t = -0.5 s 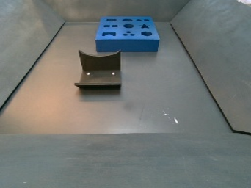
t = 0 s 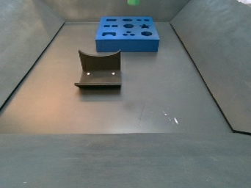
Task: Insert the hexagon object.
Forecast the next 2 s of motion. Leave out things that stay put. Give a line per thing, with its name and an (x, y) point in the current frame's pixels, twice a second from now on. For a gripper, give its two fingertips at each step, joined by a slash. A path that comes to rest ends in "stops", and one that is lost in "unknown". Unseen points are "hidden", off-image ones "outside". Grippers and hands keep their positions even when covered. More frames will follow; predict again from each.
green hexagon peg: (134, 0) (140, 9) (146, 18) (149, 22) (151, 24)
robot gripper: outside outside (141, 15)/(154, 18) (143, 18)/(156, 21) (144, 20)/(157, 23)

